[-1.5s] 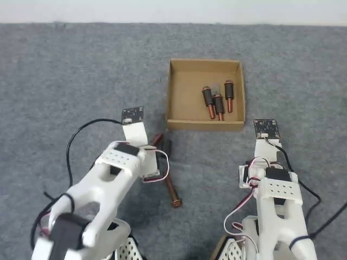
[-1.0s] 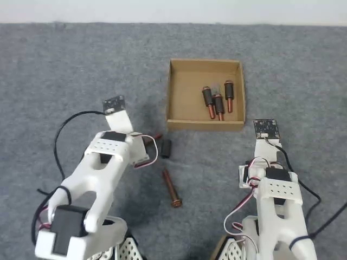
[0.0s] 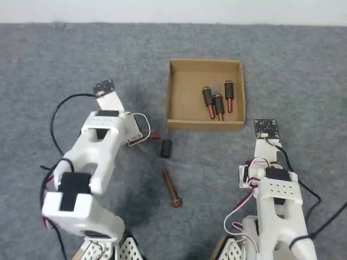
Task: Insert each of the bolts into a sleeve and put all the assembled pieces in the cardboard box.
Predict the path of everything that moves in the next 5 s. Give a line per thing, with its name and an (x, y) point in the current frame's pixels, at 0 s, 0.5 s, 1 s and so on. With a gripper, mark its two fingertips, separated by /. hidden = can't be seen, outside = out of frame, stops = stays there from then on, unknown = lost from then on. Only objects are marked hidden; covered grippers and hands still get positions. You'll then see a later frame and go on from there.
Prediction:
copper bolt: (141, 134) (139, 131) (137, 128) (136, 126) (135, 127) (132, 130) (127, 136) (125, 140) (123, 144) stops
black sleeve: hidden hidden hidden hidden hidden hidden hidden hidden (245, 135) (232, 122) (226, 108)
left gripper: (129, 135)/(136, 132) (128, 131)/(135, 127) (127, 128)/(133, 122) (126, 125)/(132, 119) (127, 124)/(133, 119) (126, 125)/(133, 122) (124, 128)/(132, 129) (121, 132)/(130, 132) (119, 136)/(127, 136) stops
right gripper: (248, 164)/(259, 164) (248, 164)/(259, 164) (248, 164)/(259, 164) (248, 164)/(259, 164) (248, 164)/(259, 164) (248, 164)/(259, 164) (247, 160)/(257, 160) (244, 150)/(254, 150) (241, 140)/(251, 139) (226, 126)/(237, 124) (219, 111)/(232, 109)

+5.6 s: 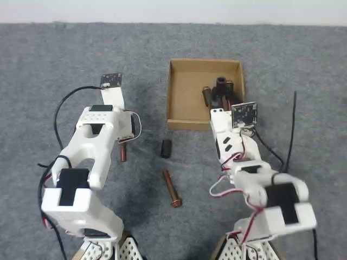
copper bolt: (123, 144) (123, 142) (123, 142) (123, 142) (126, 131) (129, 119) (140, 104) hidden (176, 74) (179, 84) (181, 93)
black sleeve: (221, 86) (220, 87) (210, 112) (205, 127) (198, 126) (190, 126) stops
left gripper: (119, 136)/(127, 135) (119, 134)/(127, 134) (119, 134)/(127, 134) (119, 134)/(127, 134) (122, 123)/(130, 122) (125, 111)/(133, 111) (135, 95)/(143, 95) (155, 80)/(164, 81) (169, 70)/(178, 71) (174, 77)/(184, 79) (176, 86)/(186, 88)
right gripper: (215, 89)/(227, 88) (214, 89)/(226, 88) (204, 115)/(216, 113) (200, 130)/(211, 127) (192, 130)/(204, 126) (185, 130)/(196, 125) stops

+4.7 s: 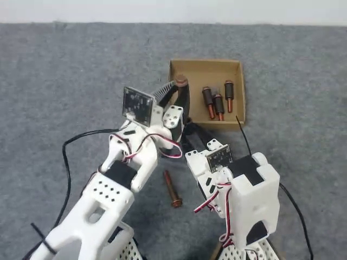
copper bolt: (181, 91) (181, 94) (181, 96) (182, 98) (184, 103) (186, 108) (191, 112) (192, 121) (193, 127) (195, 130) (198, 133)
black sleeve: (188, 126) (189, 126) (189, 126) (189, 126) (189, 127) hidden hidden hidden hidden hidden (197, 131)
left gripper: (176, 84)/(185, 87) (176, 87)/(186, 89) (176, 90)/(187, 91) (178, 92)/(187, 94) (179, 97)/(189, 98) (182, 101)/(191, 103) (187, 105)/(196, 107) (188, 114)/(197, 116) (187, 119)/(196, 122) (187, 121)/(201, 127) (187, 123)/(207, 133)
right gripper: (182, 129)/(194, 125) (183, 129)/(195, 124) (183, 129)/(195, 124) (183, 129)/(195, 125) (184, 132)/(195, 127) (185, 134)/(196, 129) (187, 135)/(198, 131) (189, 135)/(200, 131) (189, 135)/(201, 131) (190, 134)/(202, 131) (192, 134)/(204, 130)

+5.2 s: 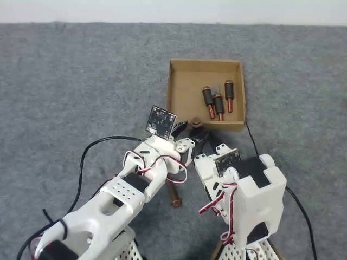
copper bolt: (198, 133) (197, 131) (198, 130) (205, 126) (221, 108) (220, 91) (209, 88) (202, 96) (198, 102) stops
black sleeve: (197, 131) (196, 128) (197, 127) (204, 122) (220, 105) (219, 88) (209, 85) (201, 92) (197, 97) hidden (198, 97)
left gripper: (187, 123)/(207, 133) (160, 111)/(169, 114) (133, 111)/(137, 111) (111, 126)/(115, 126) (111, 132)/(115, 132) (113, 132)/(117, 132) stops
right gripper: (192, 134)/(204, 130) (191, 132)/(202, 128) (192, 131)/(203, 127) (199, 126)/(210, 123) (214, 110)/(227, 108) (214, 93)/(226, 91) (203, 90)/(215, 87) (197, 95)/(208, 93) (195, 96)/(208, 94) (201, 95)/(216, 93) (205, 114)/(218, 112)

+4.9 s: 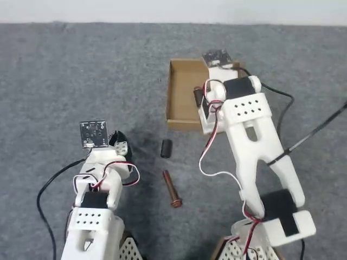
left gripper: (115, 131)/(119, 131) (115, 131)/(119, 131) (115, 131)/(119, 131) (115, 131)/(119, 131) (115, 131)/(119, 131) (115, 131)/(119, 131) (115, 131)/(119, 131) (115, 131)/(119, 131) (116, 133)/(120, 133) (115, 143)/(119, 143) (121, 135)/(126, 136)
right gripper: (207, 108)/(221, 106) (194, 139)/(208, 134) (173, 144)/(187, 140) (167, 148)/(181, 144) (163, 151)/(176, 147) (162, 150)/(174, 147) (177, 146)/(188, 144) (215, 137)/(226, 137) (255, 157)/(265, 160) (268, 167)/(278, 170) (267, 166)/(277, 169)

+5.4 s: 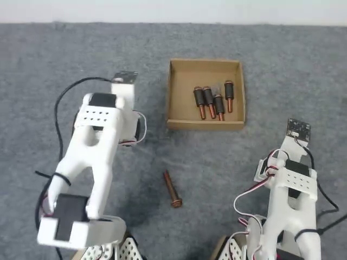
copper bolt: (172, 188) (172, 188) (172, 188) (172, 188) (170, 188) (159, 186) hidden hidden (164, 160) stops
left gripper: (126, 129)/(131, 130) (150, 143)/(155, 147) (151, 156)/(160, 161) (153, 170)/(165, 174) (159, 181)/(171, 183) (154, 184)/(163, 187) (152, 163)/(158, 169) (150, 160)/(158, 165) (146, 162)/(158, 167) (147, 162)/(159, 165) (147, 162)/(159, 163)

